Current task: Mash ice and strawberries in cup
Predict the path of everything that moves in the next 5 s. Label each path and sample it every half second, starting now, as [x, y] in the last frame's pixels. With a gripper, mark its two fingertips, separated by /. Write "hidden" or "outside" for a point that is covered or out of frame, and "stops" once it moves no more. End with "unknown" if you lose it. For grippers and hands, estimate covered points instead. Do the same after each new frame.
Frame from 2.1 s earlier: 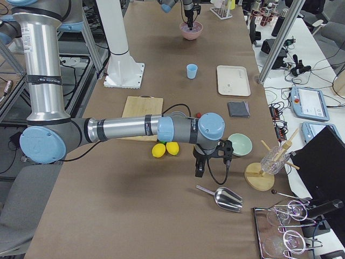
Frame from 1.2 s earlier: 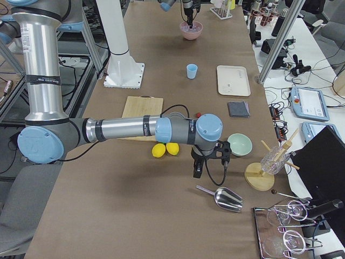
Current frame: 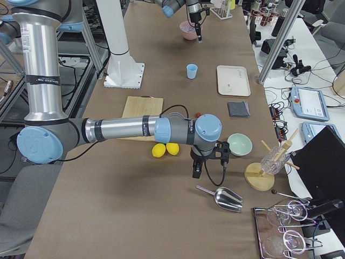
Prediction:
clear ice cube: [200, 42] [195, 52] [190, 63] hidden hidden hidden hidden hidden hidden hidden hidden
robot's left gripper: [200, 43]/[199, 44] [192, 60]/[191, 61] [190, 64]/[189, 65] [192, 65]/[192, 67] [199, 57]/[199, 61] [214, 27]/[212, 32] [215, 2]/[214, 6] outside outside stops
robot's right gripper: [197, 155]/[195, 174] [197, 155]/[195, 174] [198, 156]/[196, 175] [198, 156]/[196, 174] [203, 149]/[201, 168] [212, 133]/[215, 150] [208, 121]/[213, 137] [203, 103]/[208, 115] [203, 107]/[209, 118] [202, 111]/[208, 122] [199, 110]/[204, 120]

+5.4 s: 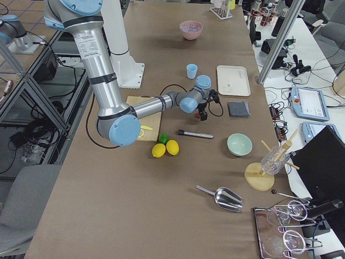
red strawberry: [198, 115] [201, 108] [204, 102] [206, 91] [200, 70] [195, 64] hidden hidden hidden hidden hidden
robot's right gripper: [197, 109]/[202, 120] [196, 112]/[200, 120] [199, 111]/[201, 115] [204, 88]/[206, 92] [197, 66]/[199, 70] [193, 60]/[194, 64] [194, 63]/[195, 67] [192, 63]/[193, 68] [194, 60]/[196, 70] [206, 77]/[206, 87] [206, 109]/[206, 121]

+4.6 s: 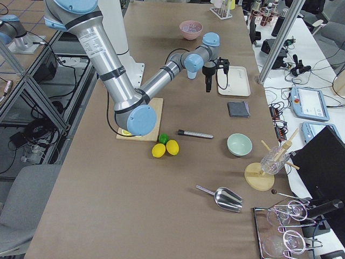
steel muddler with black tip: [196, 134] [196, 134] [196, 134] [196, 134] [196, 134] [196, 134] [196, 134] [196, 134] [197, 133] [199, 131] [200, 128]
robot's right gripper: [208, 80]/[208, 91] [205, 113]/[204, 125] [205, 122]/[204, 134] [207, 120]/[207, 132] [205, 125]/[205, 137] [205, 128]/[205, 140] [204, 129]/[205, 140] [204, 129]/[204, 141] [204, 132]/[204, 141] [204, 134]/[204, 138] [207, 130]/[207, 134]

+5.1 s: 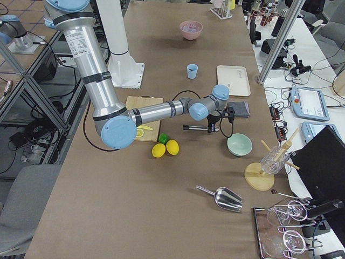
steel muddler with black tip: [201, 128] [205, 120] [210, 112] [213, 101] [214, 88] [213, 79] [212, 69] hidden hidden [190, 46] [195, 45]
robot's right gripper: [209, 129]/[209, 132] [215, 124]/[215, 128] [219, 109]/[220, 113] [223, 95]/[225, 98] [220, 81]/[223, 83] [215, 71]/[219, 74] [214, 61]/[218, 63] [200, 51]/[204, 53] [189, 46]/[193, 48] [192, 38]/[195, 40] [200, 35]/[204, 38]

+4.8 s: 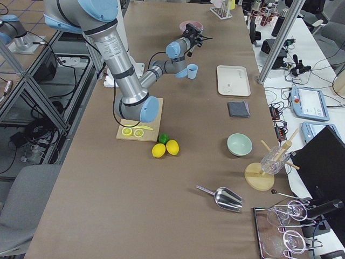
steel muddler with black tip: [194, 44] [196, 48] [197, 52] [197, 55] [196, 57] [196, 57] [197, 54] [198, 49] [199, 46] [198, 51] [198, 56]
robot's right gripper: [198, 35]/[201, 37] [202, 40]/[206, 42] [201, 47]/[204, 49] [198, 48]/[201, 50] [197, 48]/[200, 50] [197, 49]/[200, 51] [198, 51]/[201, 53] [201, 44]/[204, 46] [202, 39]/[205, 41] [201, 43]/[204, 45] [201, 48]/[204, 50]

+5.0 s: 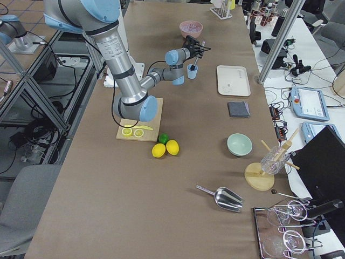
steel muddler with black tip: [198, 56] [198, 58] [200, 58] [206, 54] [212, 50] [222, 74] [216, 99] [205, 120] [197, 136] stops
robot's right gripper: [201, 48]/[204, 50] [201, 52]/[204, 54] [203, 50]/[206, 52] [207, 37]/[210, 39] [214, 39]/[217, 42] [232, 70]/[234, 73] [223, 102]/[224, 106] [211, 128]/[211, 131] [206, 138]/[206, 141] stops

